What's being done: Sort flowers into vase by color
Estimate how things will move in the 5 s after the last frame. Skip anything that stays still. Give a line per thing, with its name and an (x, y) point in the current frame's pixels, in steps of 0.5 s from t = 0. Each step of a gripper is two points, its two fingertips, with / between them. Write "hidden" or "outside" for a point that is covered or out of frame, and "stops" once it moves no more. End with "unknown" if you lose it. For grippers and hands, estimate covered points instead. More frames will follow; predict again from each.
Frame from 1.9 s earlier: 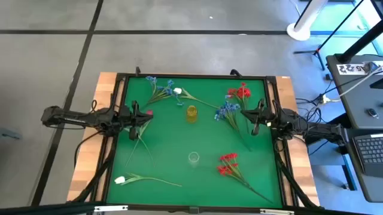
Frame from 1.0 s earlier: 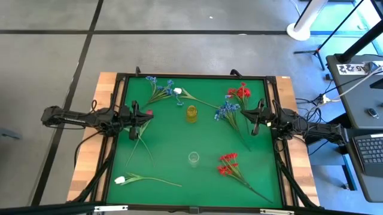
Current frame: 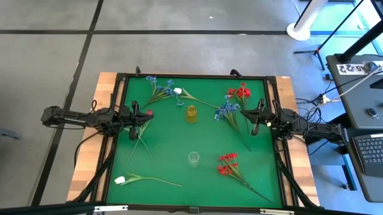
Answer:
robot's right gripper: (241, 112)/(241, 112) (241, 112)/(241, 112) (241, 112)/(241, 112) (241, 112)/(241, 112) (241, 112)/(241, 112) (241, 112)/(241, 112) (242, 110)/(242, 110) (246, 105)/(246, 105) (239, 110)/(239, 109) (237, 124)/(237, 122) (235, 125)/(239, 120)

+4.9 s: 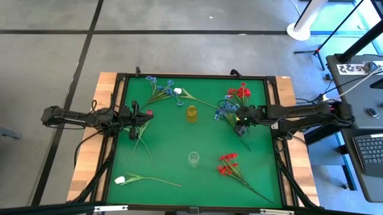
blue flower bunch: (230, 116) (229, 117) (227, 117) (226, 111) (234, 102) (223, 82) (196, 90) (189, 82) (188, 84) (190, 91) (191, 94)
robot's right gripper: (235, 124)/(239, 120) (231, 129)/(235, 124) (233, 127)/(233, 126) (231, 118)/(232, 117) (236, 113)/(237, 113) (219, 97)/(219, 97) (196, 99)/(196, 99) (191, 92)/(191, 92) (190, 94)/(190, 94) (189, 98)/(189, 92) (194, 102)/(196, 92)

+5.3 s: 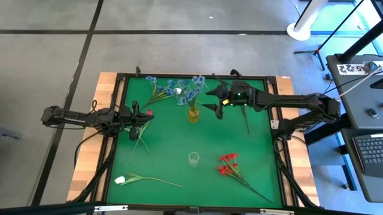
blue flower bunch: (191, 93) (184, 97) stops
white tulip: (193, 99) (193, 99) (193, 99) (193, 99) (193, 99) (193, 99) (196, 85) (200, 71) (207, 66) (196, 79) (185, 81)
robot's right gripper: (204, 104)/(206, 94) (216, 109)/(220, 100) (208, 110)/(212, 102) (208, 106)/(212, 99) (208, 108)/(213, 101) (211, 106)/(212, 103) (220, 98)/(220, 98) (215, 87)/(215, 87) (212, 89)/(212, 89) (198, 97)/(198, 97) (191, 99)/(191, 99)

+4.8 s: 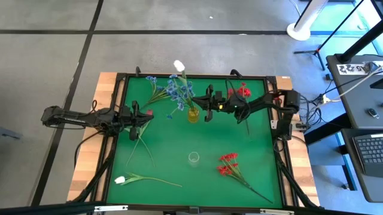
blue flower bunch: (182, 97) (183, 98) (184, 103) (183, 105) (182, 105) (181, 105) (184, 106) stops
white tulip: (185, 81) (185, 81) (184, 85) (178, 89) (177, 89) (176, 88) (186, 88) (191, 88) stops
robot's right gripper: (192, 98)/(192, 98) (191, 100)/(191, 100) (190, 101)/(190, 101) (189, 104)/(189, 104) (189, 107)/(189, 106) (189, 108)/(189, 106) (190, 110)/(191, 105) (196, 111)/(196, 105) (204, 103)/(205, 96) (197, 90)/(198, 84) (191, 89)/(192, 83)

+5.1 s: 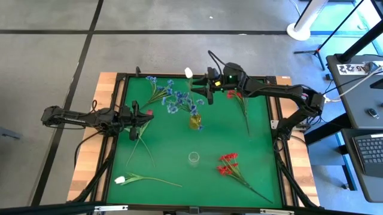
white tulip: (191, 89) (190, 91) (194, 98) (196, 100) (199, 105) (200, 104) stops
robot's left gripper: (153, 117)/(153, 117) (153, 117)/(153, 117) (153, 117)/(153, 117) (153, 117)/(153, 117) (153, 117)/(153, 117) (153, 117)/(153, 117) (153, 115)/(153, 115) (151, 113)/(151, 113) (158, 106)/(158, 106) (158, 96)/(158, 96) (152, 97)/(156, 100)
robot's right gripper: (191, 89)/(192, 83) (192, 87)/(192, 86) (197, 95)/(197, 95) (200, 103)/(200, 101) (212, 105)/(213, 96) (228, 108)/(231, 99) (230, 118)/(234, 111) (239, 114)/(246, 108) (243, 108)/(251, 103) stops

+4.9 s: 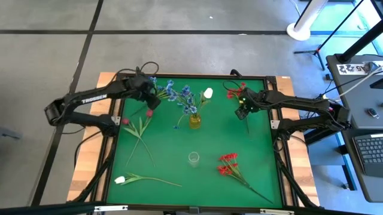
blue flower bunch: (159, 94) (159, 94) (159, 89) (160, 78) (158, 55) (152, 68) (152, 89) (150, 93) (155, 94) (170, 93) (178, 93)
robot's left gripper: (153, 97)/(156, 99) (148, 100)/(152, 104) (147, 103)/(151, 105) (152, 91)/(152, 91) (158, 65)/(158, 65) (165, 90)/(165, 90) (168, 105)/(168, 105) (163, 106)/(163, 106) (170, 107)/(170, 107) (184, 105)/(184, 106) (190, 104)/(190, 104)
robot's right gripper: (241, 110)/(249, 105) (238, 109)/(245, 103) (237, 108)/(244, 102) (237, 108)/(244, 103) (233, 109)/(239, 103) (221, 111)/(224, 105) (215, 120)/(216, 111) (210, 124)/(212, 115) (202, 123)/(203, 114) (200, 120)/(203, 112) (200, 120)/(202, 112)

